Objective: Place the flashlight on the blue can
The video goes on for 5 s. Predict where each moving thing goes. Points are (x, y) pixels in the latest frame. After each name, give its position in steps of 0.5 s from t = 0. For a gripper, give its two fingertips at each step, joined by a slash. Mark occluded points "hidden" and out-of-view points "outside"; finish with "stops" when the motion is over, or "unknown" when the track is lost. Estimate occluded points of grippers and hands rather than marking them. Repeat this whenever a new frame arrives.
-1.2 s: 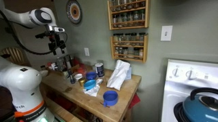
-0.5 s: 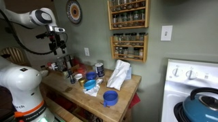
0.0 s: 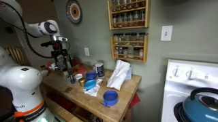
dark flashlight: (71, 77) (71, 77) (71, 77) (71, 76) (69, 70) (67, 61) (79, 55) (88, 52) (88, 52) (90, 55) (93, 57)
metal spoon: (69, 77) (69, 77) (69, 77) (69, 76) (71, 78) (73, 81) stops
gripper: (66, 60)/(58, 62) (72, 66)/(64, 67) (73, 72)/(66, 72) (71, 72)/(69, 72) (70, 66)/(67, 66) (65, 56)/(63, 57) (77, 50)/(75, 50) (88, 47)/(86, 47) (88, 47)/(86, 48) (91, 50)/(88, 50) (93, 52)/(91, 53)

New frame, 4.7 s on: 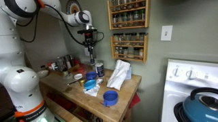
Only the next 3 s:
dark flashlight: (91, 56) (93, 58) (96, 58) stops
gripper: (92, 51)/(90, 52) (94, 52)/(91, 53) (96, 52)/(94, 53) (97, 53)/(94, 53) (97, 52)/(95, 53) (97, 53)/(95, 54) (99, 51)/(93, 52)

